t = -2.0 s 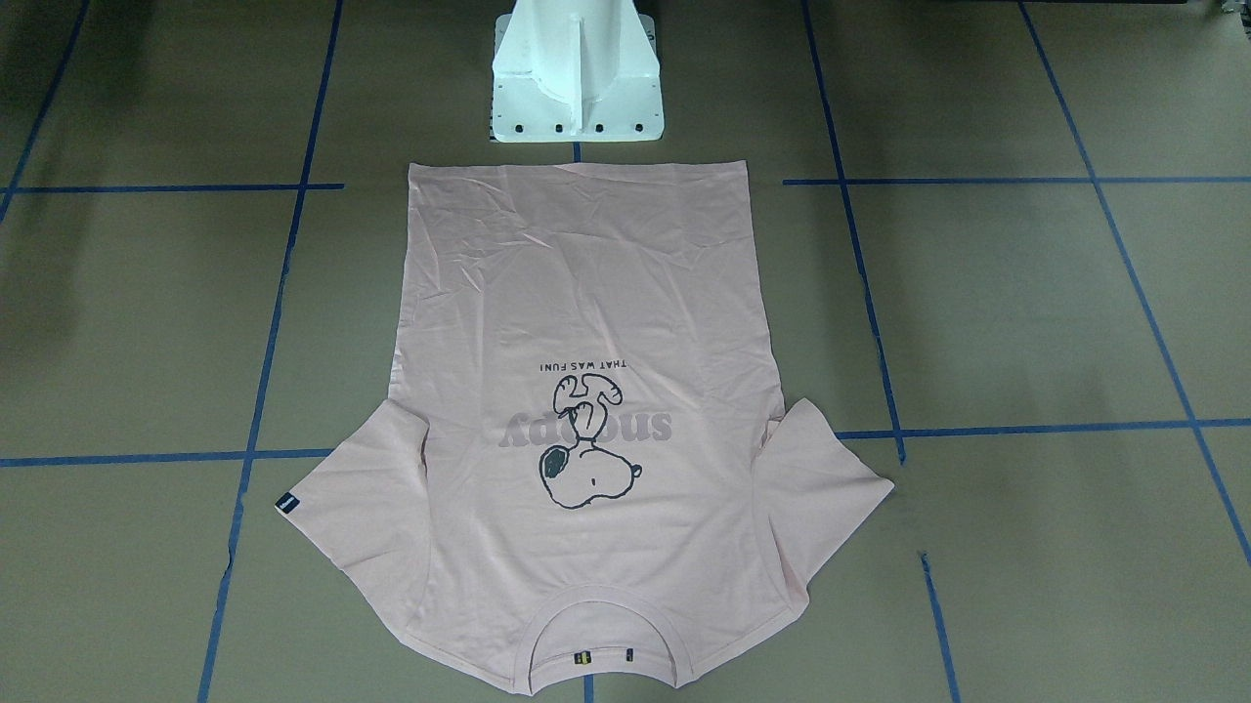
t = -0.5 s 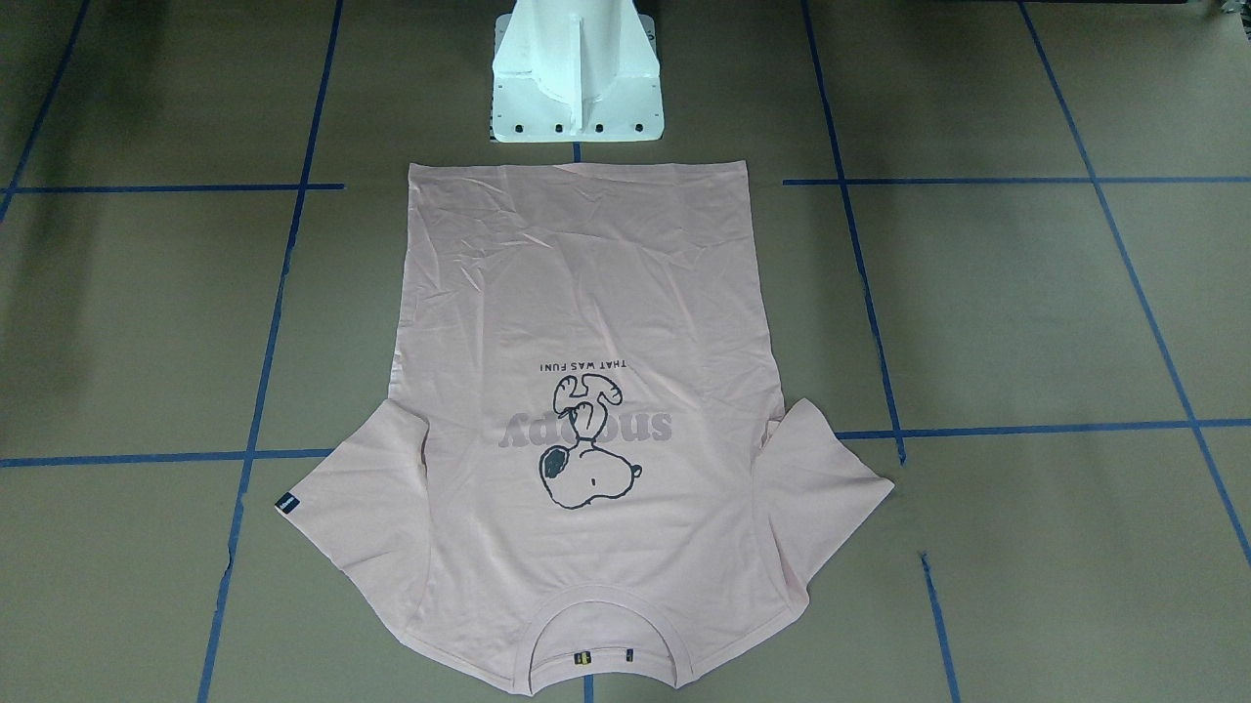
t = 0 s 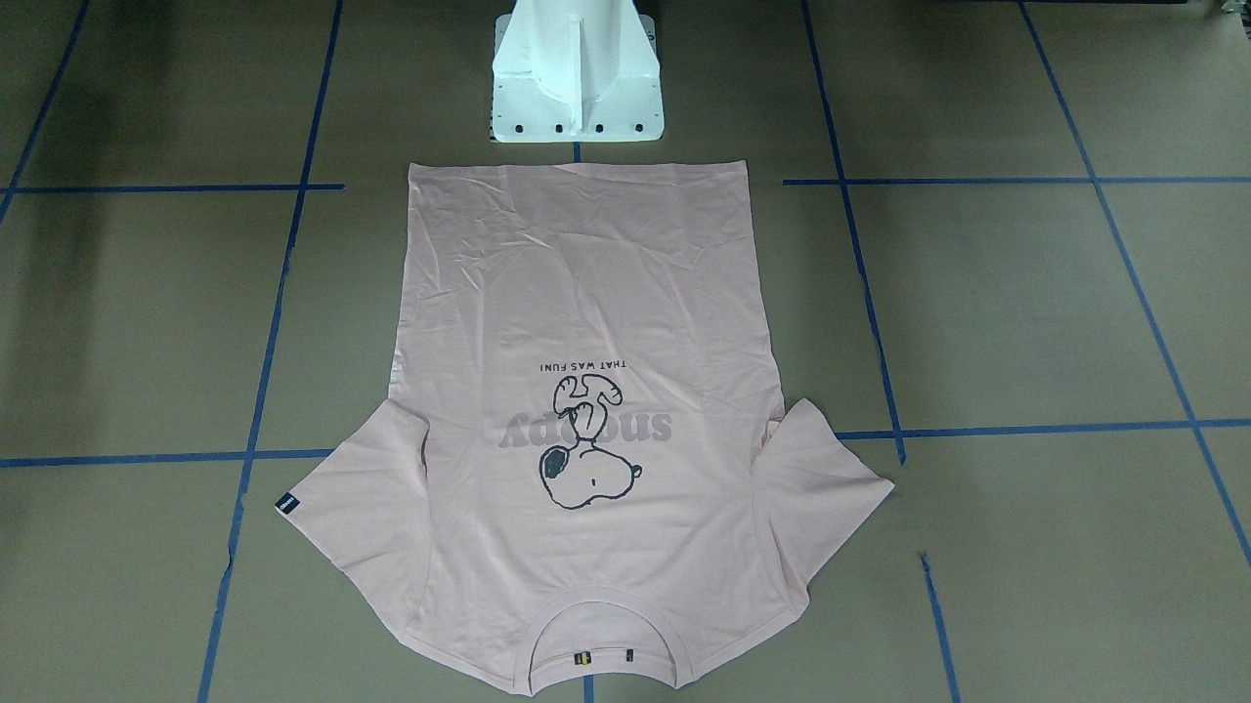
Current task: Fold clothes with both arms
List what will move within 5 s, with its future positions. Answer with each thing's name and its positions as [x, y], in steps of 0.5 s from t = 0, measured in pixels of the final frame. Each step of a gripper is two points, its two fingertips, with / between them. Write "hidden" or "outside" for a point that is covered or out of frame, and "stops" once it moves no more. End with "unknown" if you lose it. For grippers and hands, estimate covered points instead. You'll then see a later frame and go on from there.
robot's left gripper: outside outside outside outside/[1245, 314] outside/[1243, 313] outside/[1243, 313] outside/[1244, 313] outside/[1243, 310] outside/[1242, 308] outside/[1241, 305] outside/[1172, 305]
robot's right gripper: outside outside [138, 446]/[52, 454] [274, 490]/[218, 492] [304, 501]/[258, 502] [305, 513]/[263, 512] [305, 512]/[268, 512] [301, 516]/[299, 516] [383, 510]/[381, 509] [461, 507]/[459, 507] [507, 510]/[445, 504]

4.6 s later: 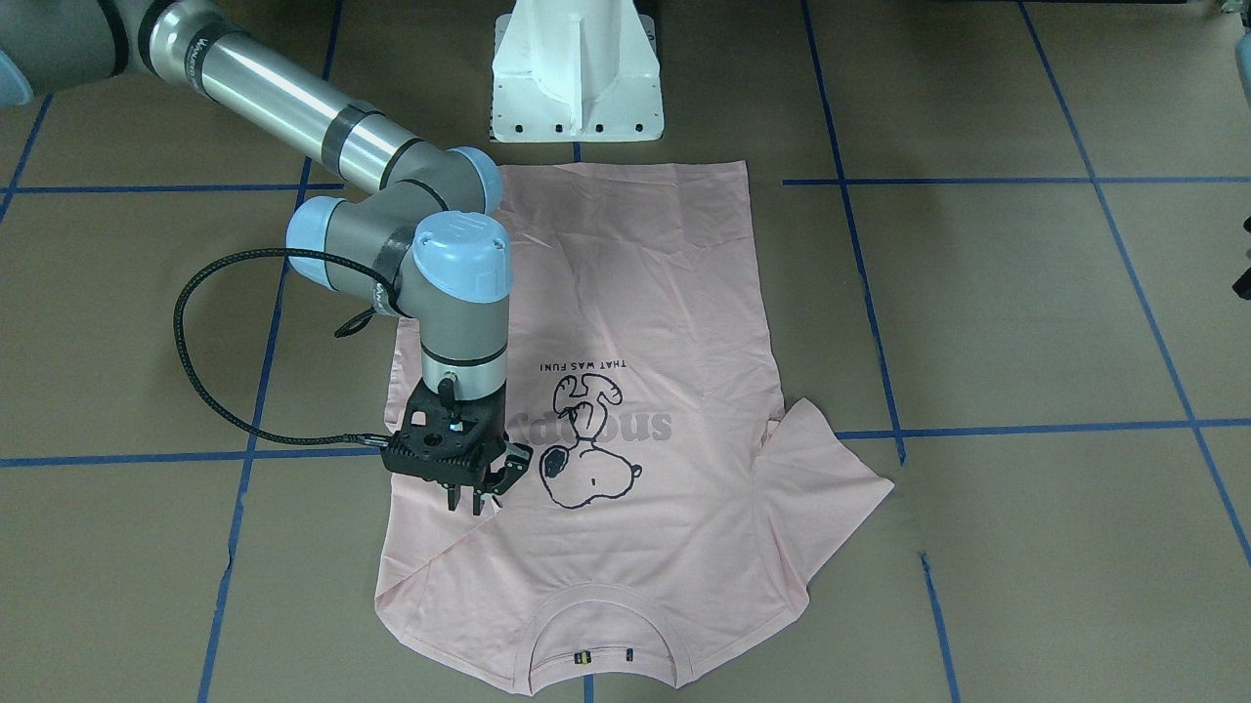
robot's left gripper: outside/[1240, 303] [1224, 359]/[1128, 311] [1090, 402]/[1006, 375] [972, 480]/[907, 469] [908, 500]/[866, 498] [901, 503]/[865, 501] [884, 502]/[866, 501] [856, 494]/[855, 493] [785, 483]/[784, 483] [712, 496]/[711, 497] [718, 463]/[674, 458]
robot's right gripper: [472, 509]/[462, 508] [500, 515]/[424, 510] [288, 530]/[186, 550] [71, 492]/outside [59, 488]/outside [57, 488]/outside [57, 488]/outside [56, 488]/outside [56, 488]/outside [59, 486]/outside [113, 448]/[14, 482]

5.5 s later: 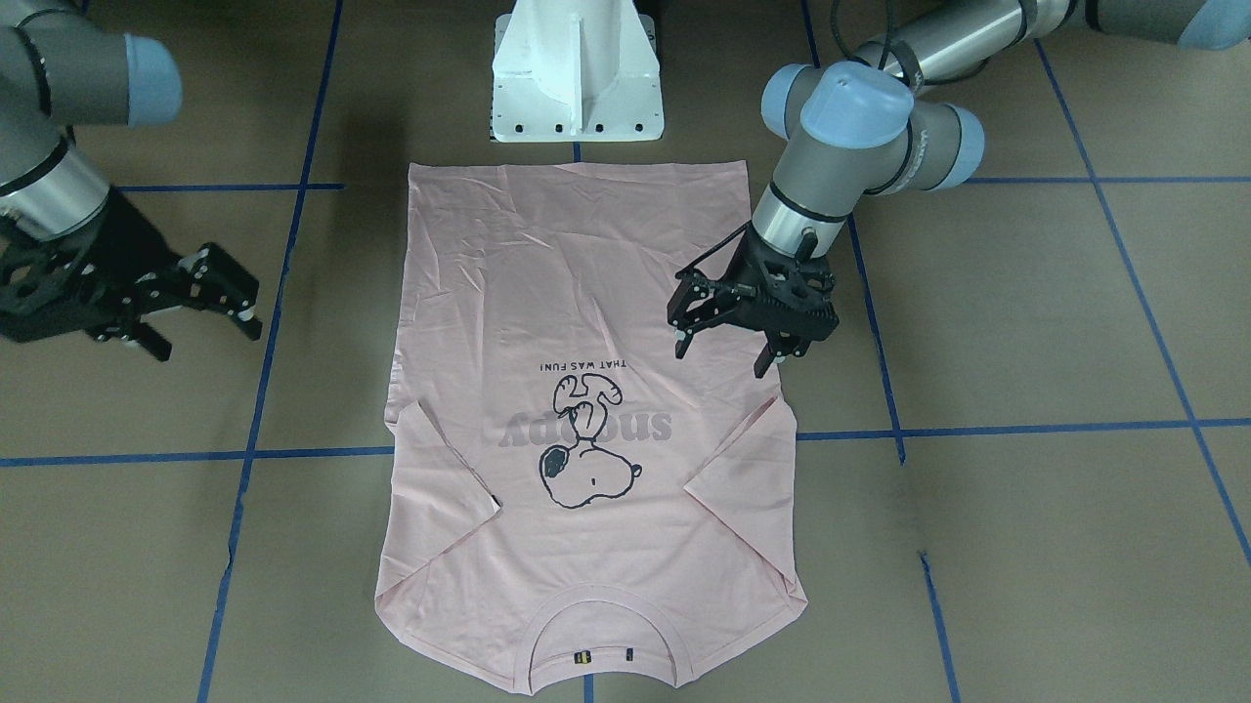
robot's left gripper: [748, 379]/[675, 360] [741, 268]/[677, 248] [759, 188]/[705, 177] [751, 168]/[714, 164] [746, 170]/[721, 167] [738, 170]/[730, 169] [740, 171]/[730, 170] [736, 171]/[735, 171] [732, 168]/[731, 168] stops
robot's right gripper: [256, 336]/[172, 357] [353, 192]/[283, 199] [387, 152]/[325, 154] [390, 146]/[329, 148] [391, 146]/[330, 147] [392, 146]/[330, 148] [392, 147]/[330, 148] [395, 147]/[335, 148] [420, 164]/[382, 163] [425, 172]/[396, 170] [424, 175]/[397, 174]

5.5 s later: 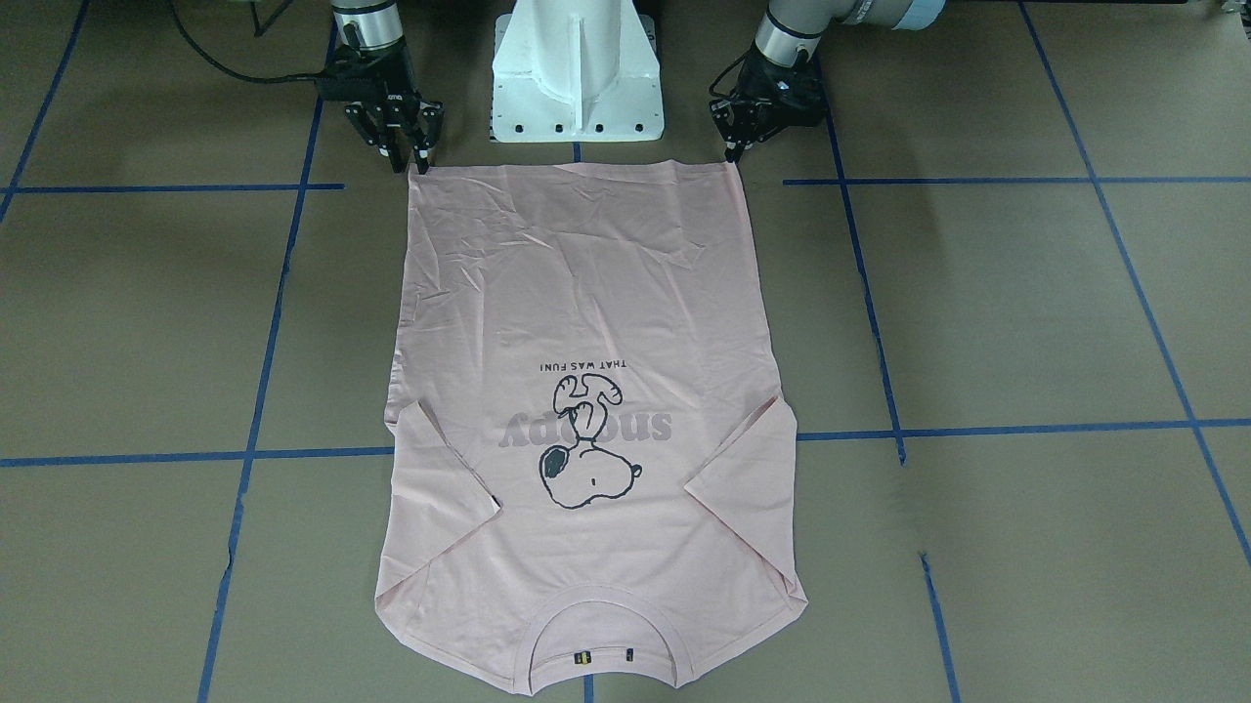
pink Snoopy T-shirt: [586, 430] [586, 430] [586, 428] [588, 384] [596, 272] [604, 310] [611, 347] [617, 368] stops
robot's left gripper: [728, 165]/[728, 165] [729, 165]/[728, 165] [728, 164]/[728, 164] [725, 103]/[725, 103] outside [750, 61]/[749, 61] [792, 187]/[791, 187] [831, 319]/[830, 319] [837, 411]/[836, 411] stops
robot's right gripper: [424, 174]/[400, 173] [422, 173]/[404, 172] [419, 169]/[419, 169] [415, 124]/[415, 124] [369, 11]/[369, 11] [396, 105]/[396, 105] [415, 292]/[415, 292] [432, 399]/[431, 399] [443, 465]/[443, 465] [430, 475]/[430, 475] [426, 474]/[425, 474]

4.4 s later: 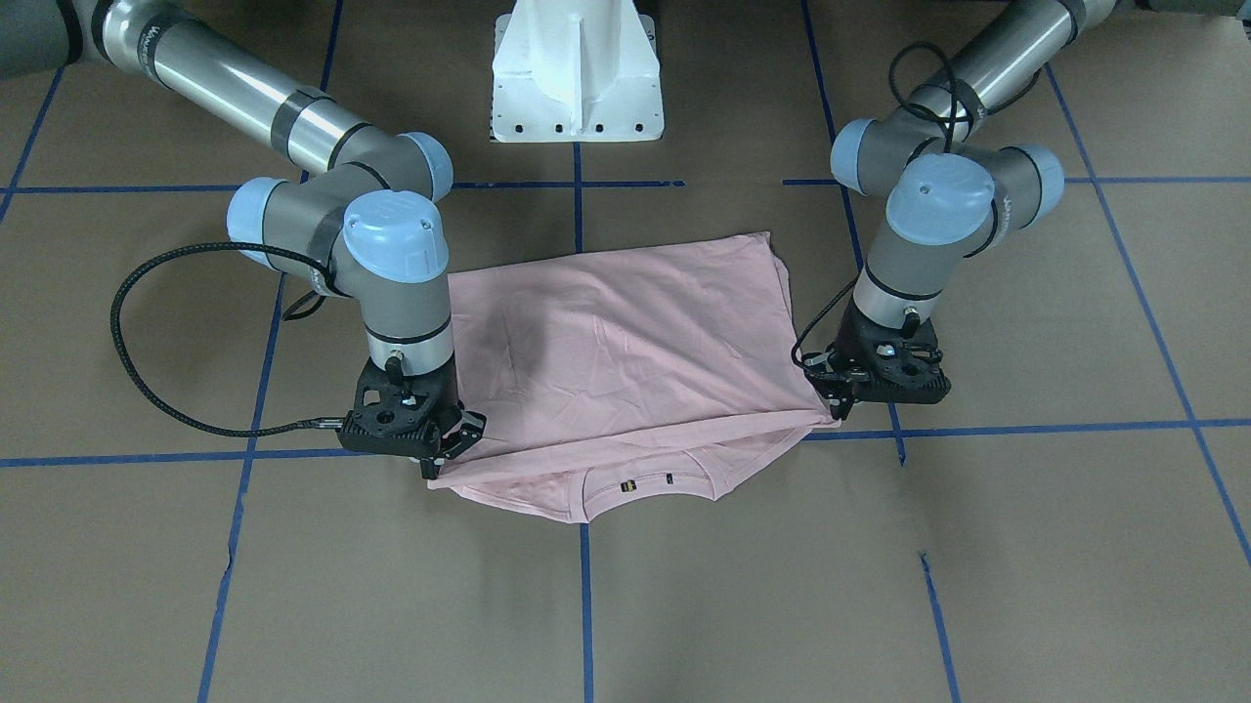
pink Snoopy T-shirt: [620, 373] [619, 373] [618, 373] [618, 373] [618, 373] [618, 373] [618, 373] [619, 373] [659, 401] [721, 446] [782, 490]
robot's left gripper: [834, 420]/[833, 420] [832, 418]/[831, 418] [837, 415]/[820, 413] [851, 358]/[782, 347] [808, 269]/[749, 263] [780, 250]/[743, 250] [771, 251]/[750, 251] [762, 250]/[762, 250] [796, 280]/[795, 280] [905, 422]/[905, 422] [1001, 600]/[1000, 600]
robot's right gripper: [433, 475]/[433, 475] [426, 475]/[425, 475] [436, 472]/[428, 472] [445, 441]/[377, 448] [426, 420]/[346, 433] stops

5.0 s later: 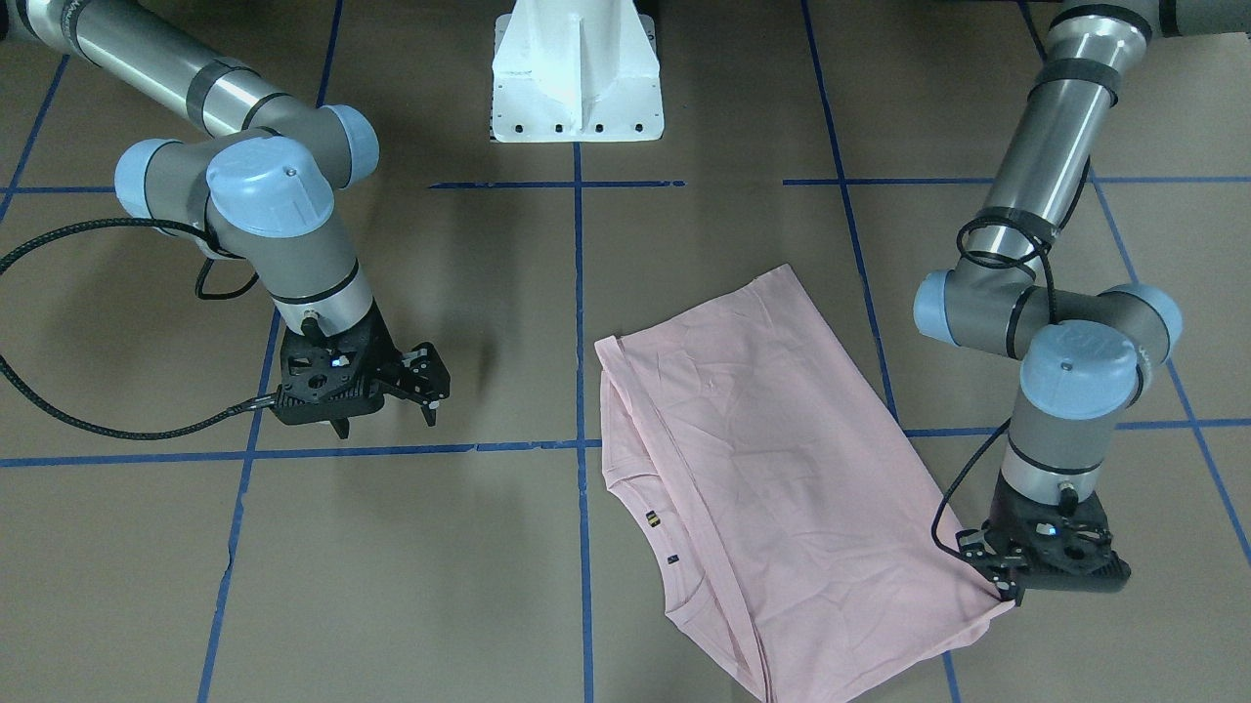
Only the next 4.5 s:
pink Snoopy T-shirt: [788, 494] [791, 496] [792, 496] [792, 496] [792, 496] [792, 496] [792, 496] [793, 494] [711, 452] [620, 406]
robot's left gripper: [1005, 604]/[1004, 604] [1040, 612]/[999, 605] [1069, 595]/[980, 577] [1069, 594]/[980, 576] [1069, 594]/[980, 576] [1071, 593]/[982, 576] [1073, 592]/[984, 575] [1072, 592]/[984, 575] stops
robot's right gripper: [431, 422]/[351, 434] [479, 433]/[403, 437] [608, 456]/[554, 451] [632, 462]/[585, 457] [636, 449]/[596, 446] [634, 443]/[603, 441] [621, 441]/[614, 441] [622, 437]/[621, 437] [567, 390]/[567, 390] [481, 295]/[481, 295]

